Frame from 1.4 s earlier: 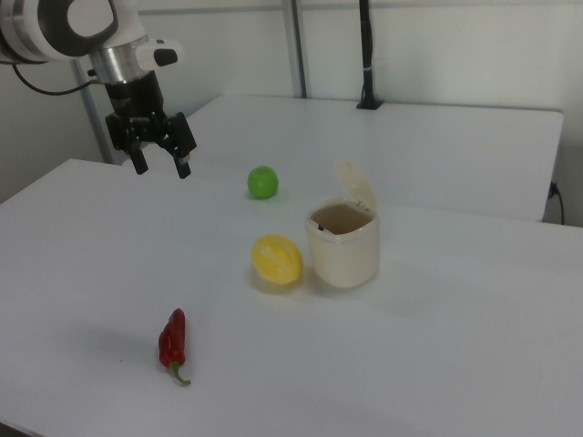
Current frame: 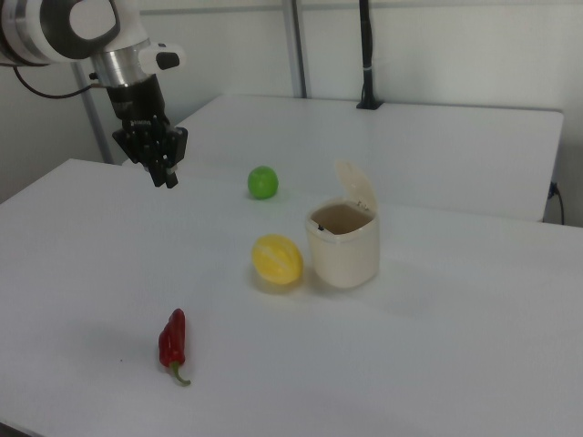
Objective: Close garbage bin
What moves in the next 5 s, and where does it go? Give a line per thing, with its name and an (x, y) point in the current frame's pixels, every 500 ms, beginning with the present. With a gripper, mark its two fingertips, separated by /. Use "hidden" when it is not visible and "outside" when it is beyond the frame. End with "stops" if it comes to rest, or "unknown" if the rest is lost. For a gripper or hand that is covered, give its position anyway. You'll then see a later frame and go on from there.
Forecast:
cream garbage bin lid: (356, 185) (356, 185) (356, 185) (356, 185) (356, 185) (356, 185) (356, 185) (349, 197) (343, 208) (343, 210) (342, 213)
gripper: (177, 187)/(162, 186) (170, 188)/(170, 188) (212, 180)/(212, 180) (287, 156)/(286, 156) (335, 140)/(335, 139) (367, 149)/(367, 149) (365, 156)/(364, 156) (350, 186)/(350, 186) (329, 207)/(329, 207) (323, 215)/(322, 214) (327, 219)/(326, 219)

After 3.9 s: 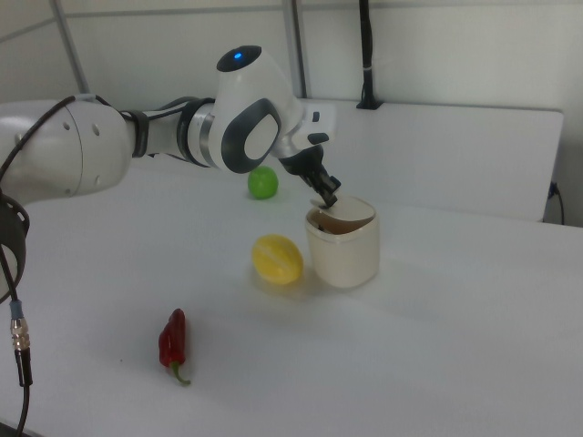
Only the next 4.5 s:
gripper: (334, 202)/(333, 202) (322, 214)/(322, 214) (326, 217)/(326, 217) (327, 222)/(327, 222) (327, 222)/(327, 222) (327, 222)/(327, 222) (307, 194)/(307, 193) (219, 177)/(219, 177) (173, 184)/(171, 184) (174, 181)/(142, 180)

